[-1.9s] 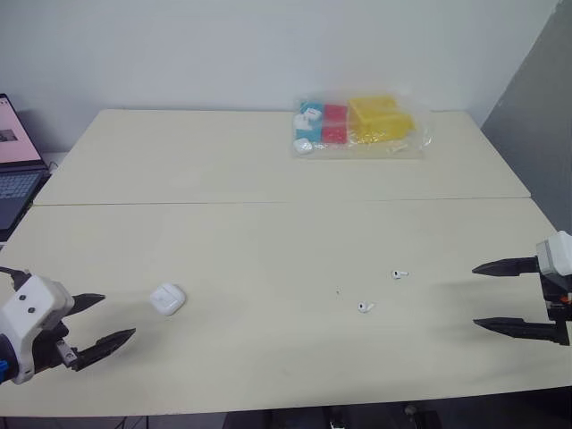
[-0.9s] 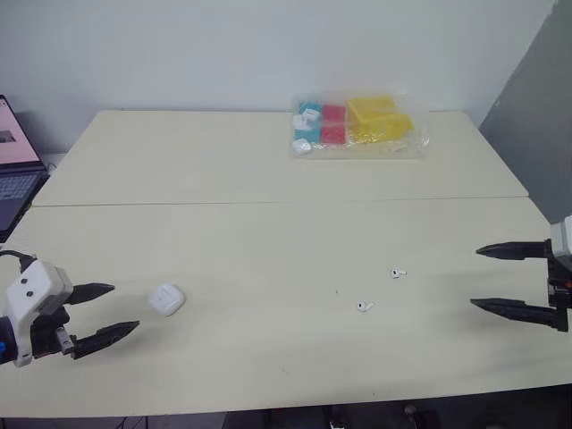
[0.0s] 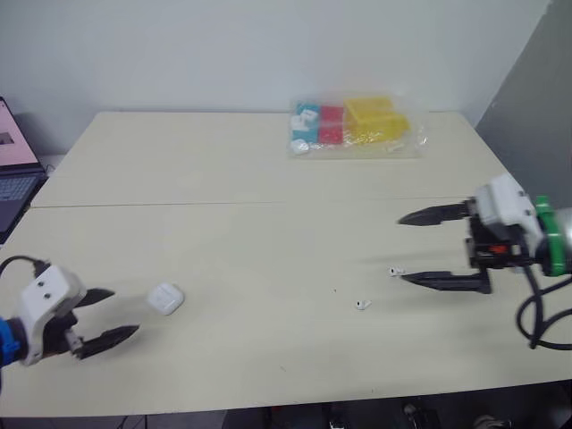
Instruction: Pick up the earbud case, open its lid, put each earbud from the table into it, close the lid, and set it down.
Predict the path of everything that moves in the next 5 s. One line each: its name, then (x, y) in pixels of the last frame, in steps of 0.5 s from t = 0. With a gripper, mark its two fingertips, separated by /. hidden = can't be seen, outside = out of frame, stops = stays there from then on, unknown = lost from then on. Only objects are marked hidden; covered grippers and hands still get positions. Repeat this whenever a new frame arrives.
white earbud case: (167, 298) (167, 298) (167, 298) (176, 298) (225, 298) (308, 263) (316, 252) (318, 248) (328, 255) (339, 261) (346, 266)
left gripper: (115, 292)/(139, 326) (153, 283)/(177, 312) (158, 287)/(181, 315) (171, 286)/(187, 313) (221, 284)/(232, 314) (309, 246)/(314, 282) (316, 235)/(318, 272) (319, 231)/(324, 266) (323, 236)/(330, 274) (326, 241)/(335, 282) (330, 247)/(340, 286)
right gripper: (397, 223)/(400, 277) (349, 247)/(361, 302) (345, 248)/(358, 305) (343, 245)/(356, 301) (352, 245)/(358, 295) (341, 253)/(323, 280) (325, 255)/(308, 268) (325, 249)/(314, 256) (333, 252)/(325, 263) (341, 254)/(337, 269) (346, 256)/(346, 274)

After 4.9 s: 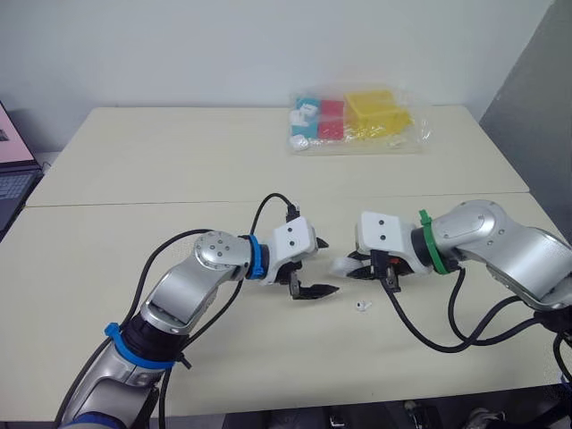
white earbud case: (347, 266) (345, 266) (342, 262) (340, 257) (338, 253) (337, 251) (337, 252) (330, 254) (308, 248) (310, 251) (312, 252)
left gripper: (329, 246)/(340, 289) (335, 254)/(343, 278) (336, 255)/(343, 272) (335, 254)/(343, 269) (334, 253)/(342, 265) (333, 251)/(341, 263) (332, 253)/(340, 266) (325, 257)/(333, 270) (304, 252)/(312, 263) (306, 255)/(314, 266) (308, 256)/(316, 267)
right gripper: (347, 256)/(346, 274) (345, 256)/(345, 274) (346, 244)/(347, 270) (348, 229)/(349, 264) (350, 214)/(351, 259) (342, 211)/(343, 256) (342, 210)/(343, 254) (364, 219)/(365, 261) (399, 246)/(398, 278) (389, 259)/(389, 286) (395, 272)/(396, 288)

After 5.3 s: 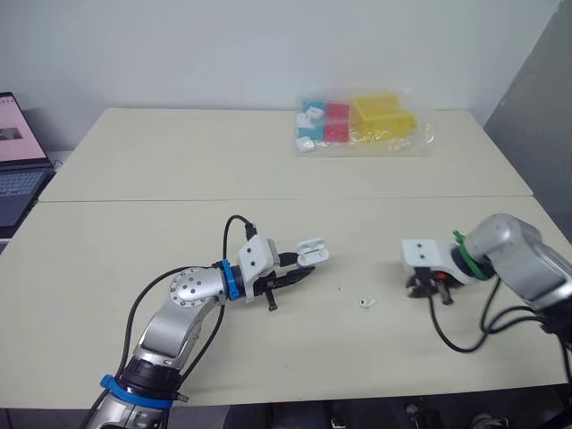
white earbud case: (313, 253) (312, 252) (313, 255) (309, 258) (310, 258) (311, 257) (313, 245) (315, 233) (311, 222) stops
white earbud: (415, 287) (439, 299) (441, 302) (440, 303) (440, 303) (430, 297) (383, 257) (337, 218) (317, 217) (322, 215) (322, 219)
left gripper: (308, 256)/(316, 267) (308, 256)/(316, 266) (308, 260)/(316, 270) (305, 262)/(312, 273) (307, 263)/(315, 273) (308, 260)/(315, 271) (310, 249)/(317, 259) (312, 238)/(320, 247) (310, 228)/(319, 236) stops
right gripper: (407, 283)/(408, 296) (431, 293)/(433, 306) (431, 284)/(436, 312) (435, 293)/(443, 321) (435, 295)/(439, 313) (426, 293)/(428, 301) (380, 252)/(379, 261) (335, 210)/(330, 222) (317, 209)/(310, 220) (322, 206)/(316, 217) (324, 212)/(316, 224)

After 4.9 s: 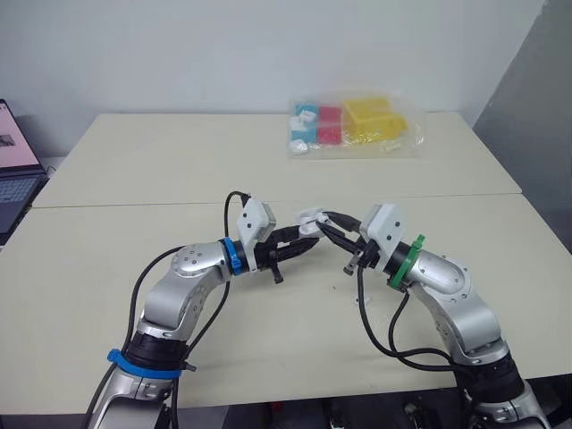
white earbud case: (314, 223) (313, 221) (312, 221) (310, 228) (309, 235) (307, 240) (307, 241) (307, 243) (306, 246) (305, 249) (306, 253)
white earbud: (322, 219) (322, 221) (320, 222) (318, 228) (317, 235) (316, 240) (316, 241) (315, 243) (314, 246) (314, 250) (314, 253)
white earbud: (362, 301) (362, 301) (364, 303) (365, 303) (365, 303) (364, 303) (364, 303) (403, 308) (456, 315) hidden (456, 314)
left gripper: (311, 230)/(320, 239) (311, 228)/(320, 236) (310, 229)/(319, 237) (307, 234)/(316, 243) (305, 241)/(314, 250) (304, 245)/(313, 255) (304, 246)/(313, 256) (303, 248)/(312, 258) (302, 251)/(311, 261) (301, 255)/(310, 265) (303, 259)/(311, 269)
right gripper: (322, 212)/(316, 223) (332, 210)/(318, 230) (371, 239)/(361, 264) (375, 260)/(368, 286) (368, 278)/(364, 303) (362, 290)/(361, 313) (359, 295)/(358, 310) (397, 302)/(397, 314) (447, 306)/(449, 321) (441, 287)/(443, 315) (444, 287)/(450, 319)

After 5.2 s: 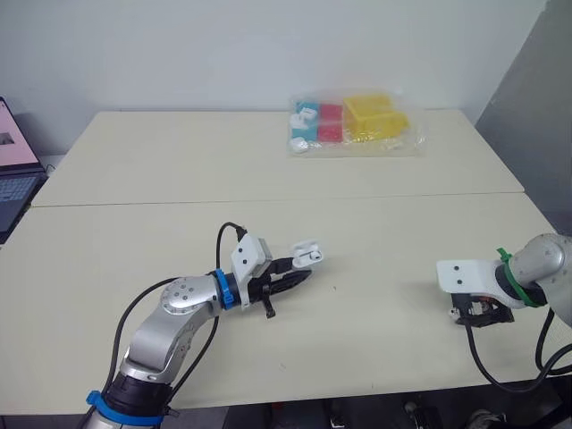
white earbud case: (307, 255) (308, 256) (309, 256) (309, 256) (314, 231) (316, 219) stops
white earbud: (315, 255) (316, 256) (317, 256) (317, 256) (323, 231) hidden hidden hidden hidden hidden (323, 216)
white earbud: (456, 314) (456, 314) (454, 316) hidden (362, 245) (314, 198) (310, 207) (307, 215) (306, 219) stops
left gripper: (304, 261)/(312, 271) (305, 262)/(313, 272) (306, 263)/(314, 273) (307, 262)/(315, 272) (312, 237)/(321, 246) (315, 224)/(324, 233) (313, 224)/(322, 233) stops
right gripper: (449, 292)/(456, 323) (447, 301)/(453, 327) (449, 309)/(453, 323) (450, 311)/(453, 319) (359, 239)/(355, 252) (314, 191)/(306, 202) (311, 201)/(302, 211) (309, 210)/(299, 220) (309, 213)/(296, 225) (313, 210)/(288, 234) (329, 203)/(306, 229)

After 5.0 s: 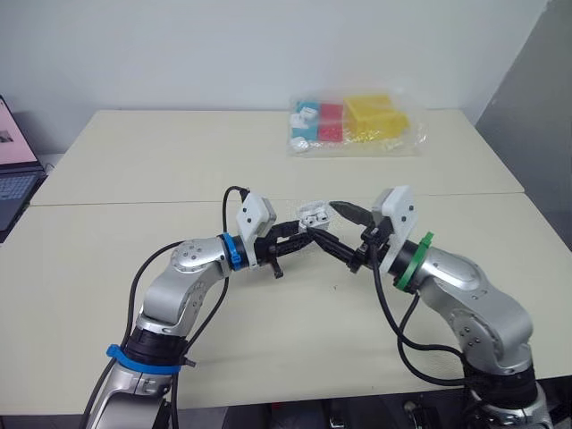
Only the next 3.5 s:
white earbud case: (314, 217) (316, 223) (321, 235) (326, 247) (324, 250) (321, 252) (317, 270) (305, 273)
left gripper: (310, 224)/(319, 233) (312, 230)/(321, 239) (317, 239)/(325, 249) (322, 248)/(329, 260) (320, 250)/(327, 262) (319, 253)/(325, 264) (316, 270)/(321, 280) (272, 278)/(284, 305)
right gripper: (329, 203)/(306, 229) (358, 169)/(347, 186) (343, 198)/(336, 209) (327, 228)/(326, 232) (338, 242)/(337, 247) (349, 256)/(347, 261) (353, 269)/(352, 273) (356, 267)/(355, 279)

